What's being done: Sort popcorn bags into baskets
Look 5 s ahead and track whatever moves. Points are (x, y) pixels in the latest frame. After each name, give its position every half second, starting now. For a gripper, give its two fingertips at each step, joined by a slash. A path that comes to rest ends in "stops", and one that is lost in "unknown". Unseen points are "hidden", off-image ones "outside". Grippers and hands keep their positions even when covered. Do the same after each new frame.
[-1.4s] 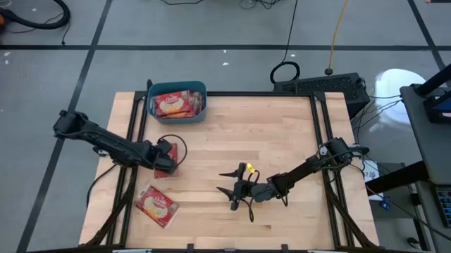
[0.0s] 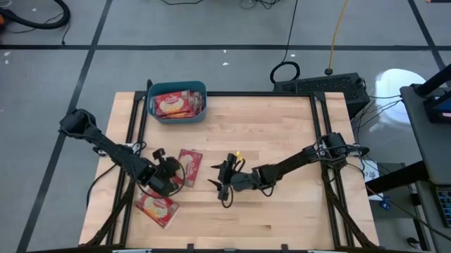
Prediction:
red popcorn bag: (187, 168) (188, 168) (188, 167) (188, 167) (189, 169) (189, 177) (189, 191) (188, 199) (187, 187) (187, 186) (189, 174)
robot's left gripper: (179, 167)/(179, 168) (177, 166)/(177, 167) (178, 166)/(178, 167) (179, 166)/(179, 167) (180, 167)/(180, 168) (183, 173)/(183, 175) (189, 176)/(188, 181) (193, 172)/(189, 186) (191, 178)/(188, 186) (189, 183)/(188, 184) (186, 170)/(186, 171)
robot's right gripper: (208, 177)/(212, 166) (198, 182)/(198, 171) (200, 176)/(197, 170) (198, 175)/(194, 171) (193, 175)/(192, 174) (195, 187)/(195, 187) (198, 204)/(198, 204) (196, 207)/(196, 207) (196, 193)/(196, 193) (198, 191)/(194, 191) (212, 188)/(210, 185)

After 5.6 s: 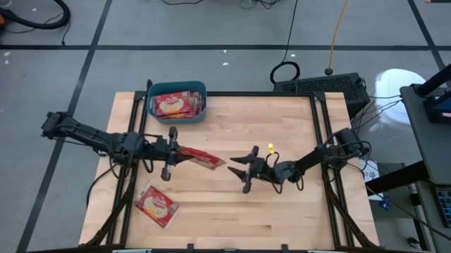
red popcorn bag: (202, 158) (215, 159) (219, 164) (216, 164) (213, 164) (214, 165) (214, 165) (214, 165) (214, 166) (204, 151) (187, 125)
robot's left gripper: (195, 154)/(195, 156) (209, 155)/(209, 157) (212, 162)/(212, 164) (211, 167)/(211, 171) (196, 157)/(195, 170) (207, 153)/(207, 164) (214, 157)/(215, 170) (215, 162)/(214, 170) (215, 164)/(214, 166) (208, 165)/(208, 167) (188, 145)/(188, 147)
robot's right gripper: (228, 168)/(230, 160) (218, 167)/(220, 158) (218, 167)/(219, 161) (217, 169)/(217, 168) (215, 168)/(216, 168) (217, 167)/(217, 167) (218, 169)/(218, 168) (220, 169)/(220, 168) (219, 169)/(220, 168) (219, 172)/(220, 165) (222, 175)/(223, 165)

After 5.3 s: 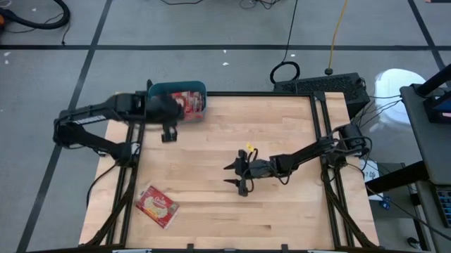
red popcorn bag: (178, 110) (172, 101) stops
robot's left gripper: (182, 118)/(182, 119) (173, 87)/(173, 88) (172, 94)/(172, 95) (169, 95)/(169, 96) (167, 90)/(167, 94) (163, 86)/(165, 90) (173, 103)/(175, 107) (168, 98)/(170, 103) (173, 131)/(175, 135) (177, 178)/(177, 184) (169, 202)/(168, 207)
robot's right gripper: (223, 179)/(224, 169) (223, 180)/(223, 170) (223, 181)/(223, 170) (223, 181)/(223, 171) (223, 181)/(223, 171) (223, 181)/(223, 171) (223, 181)/(223, 171) (223, 181)/(223, 171) (223, 183)/(223, 173) (215, 192)/(216, 181) (189, 208)/(190, 197)

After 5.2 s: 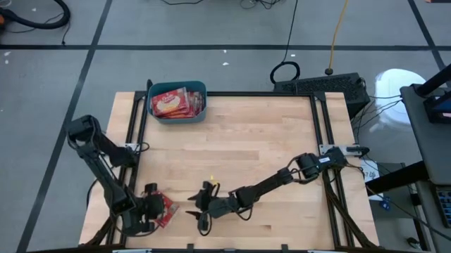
red popcorn bag: (157, 207) (164, 204) (171, 201) (171, 201) (171, 201) (175, 204) (180, 209) (187, 198) (192, 195) (194, 194) (198, 191)
robot's left gripper: (165, 207)/(165, 212) (174, 203)/(174, 209) (184, 200)/(185, 205) (183, 201)/(183, 207) (185, 200)/(185, 206) (187, 199)/(188, 205) (191, 191)/(192, 196) (187, 185)/(187, 191) (187, 182)/(188, 194) (192, 185)/(193, 195) (194, 191)/(194, 193)
robot's right gripper: (186, 211)/(188, 200) (187, 207)/(189, 196) (190, 200)/(194, 190) (187, 197)/(191, 187) (190, 195)/(191, 191) (190, 199)/(190, 199) (189, 193)/(189, 193) (197, 184)/(197, 184) (203, 183)/(203, 183) (203, 182)/(203, 182) (207, 179)/(207, 177)

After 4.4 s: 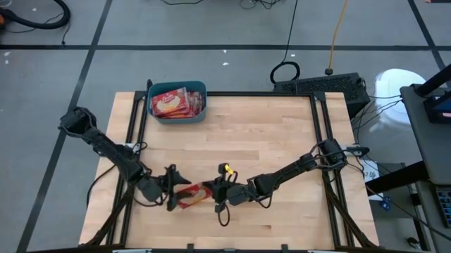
red popcorn bag: (193, 195) (197, 191) (201, 189) (205, 185) (207, 179) (207, 179) (207, 179) (213, 157) (214, 152) (214, 156) (214, 156)
robot's left gripper: (191, 184)/(192, 196) (194, 190)/(194, 191) (196, 190)/(196, 191) (200, 187)/(200, 188) (204, 179)/(204, 180) (204, 178)/(204, 181) (197, 173)/(197, 179) (184, 154)/(186, 167) (192, 139)/(194, 151) (212, 139)/(213, 151) (211, 140)/(211, 152)
robot's right gripper: (203, 182)/(203, 182) (205, 179)/(205, 178) (215, 190)/(217, 182) (215, 192)/(217, 178) (210, 185)/(212, 175) (210, 180)/(210, 179) (210, 180)/(210, 179) (219, 158)/(219, 158) (219, 153)/(220, 153) stops

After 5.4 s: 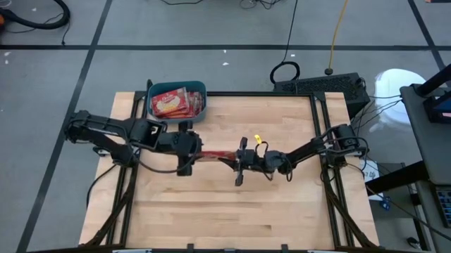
red popcorn bag: (214, 156) (206, 155) (196, 137) (185, 120) (174, 106) (166, 100) (167, 98) (167, 96) (167, 95) (170, 98) (169, 100)
robot's left gripper: (203, 144)/(203, 156) (205, 147)/(204, 156) (202, 147)/(201, 149) (183, 124)/(183, 126) (173, 105)/(173, 107) (167, 95)/(167, 96) (167, 91)/(167, 95) (165, 87)/(165, 91) (163, 79)/(165, 90) (169, 82)/(173, 89) (189, 105)/(189, 106)
robot's right gripper: (219, 157)/(219, 156) (212, 156)/(212, 155) (213, 153)/(214, 150) (217, 143)/(221, 136) (212, 160)/(213, 151) stops

